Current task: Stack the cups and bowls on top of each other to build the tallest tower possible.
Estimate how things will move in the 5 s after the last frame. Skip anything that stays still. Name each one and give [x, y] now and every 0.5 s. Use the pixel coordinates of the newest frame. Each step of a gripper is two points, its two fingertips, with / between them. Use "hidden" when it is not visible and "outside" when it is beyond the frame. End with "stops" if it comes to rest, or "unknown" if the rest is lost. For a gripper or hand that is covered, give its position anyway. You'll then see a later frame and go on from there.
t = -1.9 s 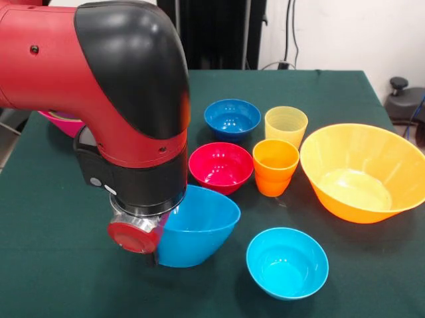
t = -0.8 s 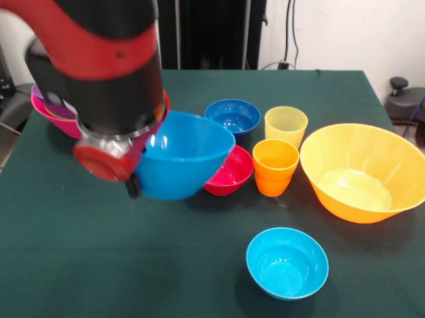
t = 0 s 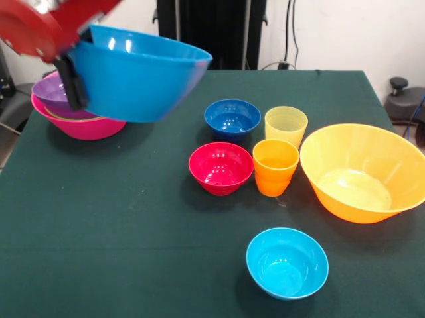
large blue bowl: [134, 72] [97, 60] [29, 35] [3, 9] [0, 1] hidden hidden hidden hidden hidden [114, 0]
gripper: [86, 97]/[86, 97] [45, 83]/[45, 83] outside outside outside outside outside outside outside outside [102, 13]/[102, 13]

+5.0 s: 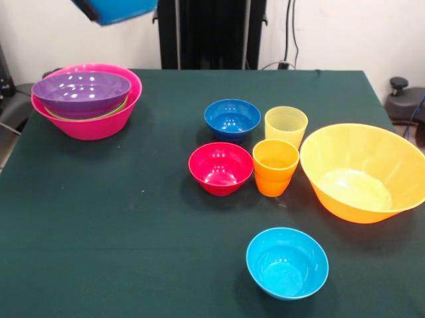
large blue bowl: [114, 0] [133, 20] [106, 36] [72, 46] [63, 50] [60, 56] [61, 58] [71, 60] [84, 71] [86, 77] [78, 86]
gripper: [100, 10]/[100, 10] [120, 39]/[120, 39] [97, 56]/[97, 56] [53, 67]/[53, 67] [41, 68]/[41, 68] [38, 76]/[38, 76] [38, 76]/[38, 76] [47, 78]/[47, 78] [63, 88]/[63, 88] [66, 94]/[66, 94] [59, 102]/[59, 102]

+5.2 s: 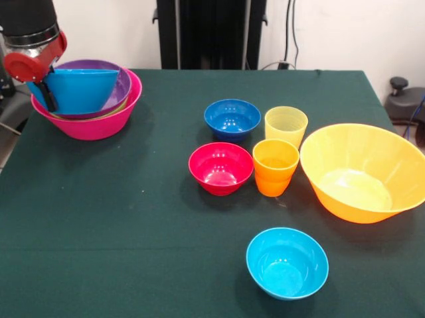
large blue bowl: [74, 90] [75, 88] [76, 82] [75, 74] [78, 69] [83, 64] [82, 74] [80, 87] [82, 87] stops
gripper: [59, 105]/[59, 105] [60, 104]/[60, 104] [60, 98]/[60, 98] [58, 91]/[58, 91] [61, 86]/[61, 86] [63, 80]/[63, 80] [66, 78]/[65, 79] [72, 71]/[60, 86] [72, 70]/[60, 85] [84, 72]/[74, 88] [86, 75]/[76, 91]

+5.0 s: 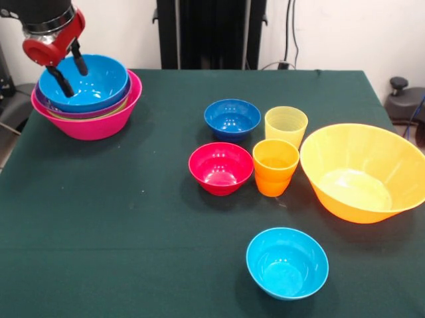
gripper: [86, 75]/[76, 91] [85, 47]/[73, 63] outside outside outside [199, 4]/[186, 13] [217, 51]/[203, 61] [204, 71]/[190, 80] [206, 80]/[193, 89] [210, 86]/[197, 94] [210, 90]/[198, 97]

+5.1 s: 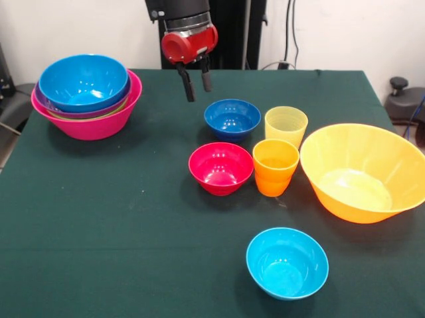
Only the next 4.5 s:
small dark blue bowl: [232, 120] [232, 120] [232, 120] [232, 120] [232, 112] [230, 100] [227, 98] [225, 97] [221, 100] [212, 107]
gripper: [209, 90]/[198, 97] [209, 92]/[198, 99] [216, 94]/[203, 99] [233, 92]/[220, 97] [257, 103]/[248, 110] [257, 103]/[250, 107] [256, 103]/[249, 107] [247, 105]/[240, 108] [243, 108]/[235, 111] [234, 115]/[227, 117]

